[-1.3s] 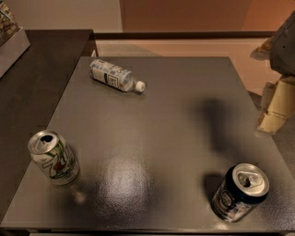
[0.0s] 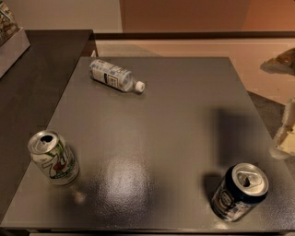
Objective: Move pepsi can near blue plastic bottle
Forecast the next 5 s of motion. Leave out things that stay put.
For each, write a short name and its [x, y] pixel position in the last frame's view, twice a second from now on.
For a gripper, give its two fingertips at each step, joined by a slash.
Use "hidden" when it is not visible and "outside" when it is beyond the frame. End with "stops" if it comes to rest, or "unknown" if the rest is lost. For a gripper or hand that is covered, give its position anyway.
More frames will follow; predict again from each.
dark blue Pepsi can: [240, 192] [240, 192] [240, 192] [240, 192] [240, 192] [240, 192] [240, 192] [240, 192] [239, 190] [236, 183] [226, 160]
robot gripper with tan fingers: [261, 67]/[276, 155] [260, 83]/[278, 184] [258, 99]/[281, 214] [257, 109]/[283, 233] [255, 110]/[282, 232] [246, 117]/[275, 234] [240, 123]/[268, 234] [234, 133]/[258, 234] [228, 150]/[242, 220] [225, 156]/[233, 200] [220, 133]/[223, 173]

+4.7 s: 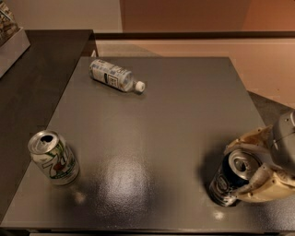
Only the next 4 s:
dark blue Pepsi can: [235, 178] [222, 151] [206, 126] [191, 109] [175, 94] [157, 87] [149, 86] stops
robot gripper with tan fingers: [225, 152]/[232, 194] [217, 124]/[218, 162] [206, 101]/[201, 133] [190, 87]/[183, 113] [174, 74]/[165, 96] [156, 69]/[147, 88] [149, 68]/[139, 87] stops

